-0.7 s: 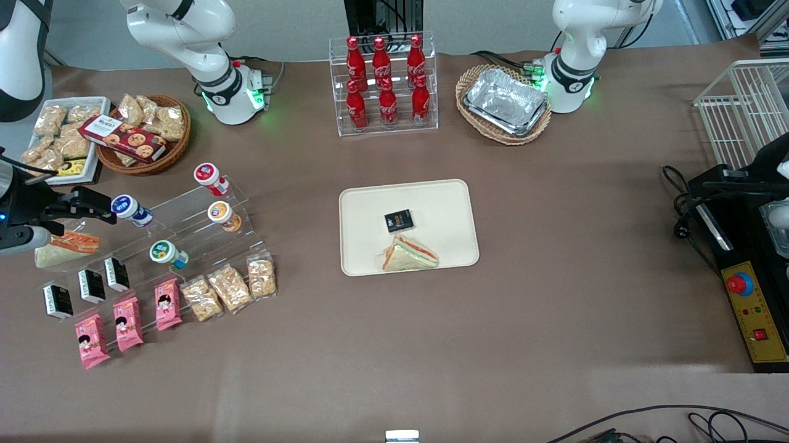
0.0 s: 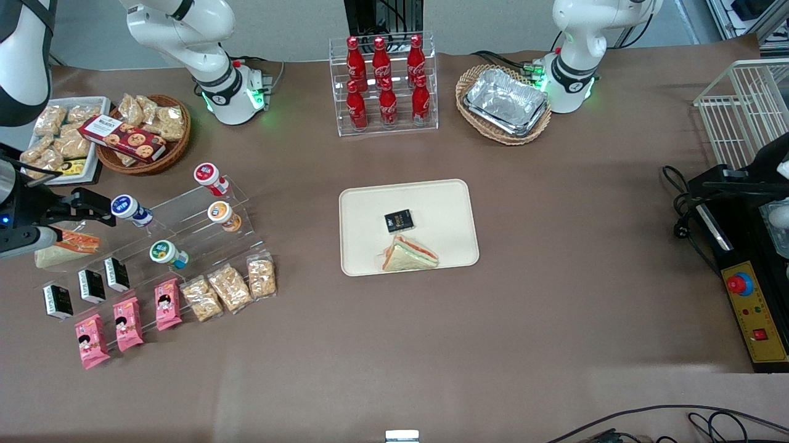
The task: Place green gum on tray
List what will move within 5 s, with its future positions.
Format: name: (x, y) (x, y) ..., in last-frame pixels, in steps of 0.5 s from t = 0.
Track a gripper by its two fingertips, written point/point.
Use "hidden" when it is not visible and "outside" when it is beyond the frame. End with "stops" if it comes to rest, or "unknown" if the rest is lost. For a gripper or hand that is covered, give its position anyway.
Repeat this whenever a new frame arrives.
green gum bottle: (168, 255) (168, 255) (168, 255) (168, 255) (168, 255) (168, 255) (168, 255) (162, 255) (137, 243) (163, 216) (248, 193)
gripper: (65, 236)/(114, 222) (71, 240)/(118, 222) (97, 253)/(139, 238) (122, 255)/(160, 242) (139, 258)/(175, 247) (148, 258)/(182, 248) (156, 260)/(182, 252) (157, 262)/(176, 256) (118, 246)/(139, 238) (140, 217)/(163, 211) (235, 188)/(258, 188)

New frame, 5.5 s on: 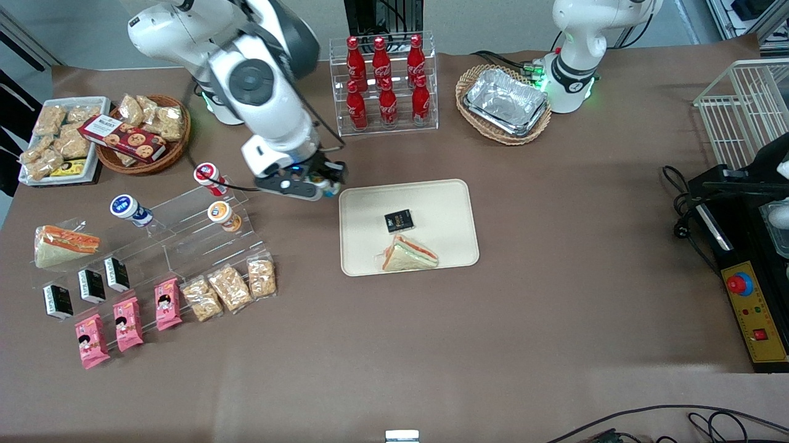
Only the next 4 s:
green gum bottle: (325, 188) (344, 194) (355, 199) stops
gripper: (316, 181)/(335, 184) (343, 186)/(359, 190) (350, 196)/(366, 200) (351, 202)/(366, 206) (345, 199)/(373, 207) (344, 198)/(373, 206) (331, 171)/(367, 181) (263, 182)/(307, 185) (125, 216)/(172, 209)

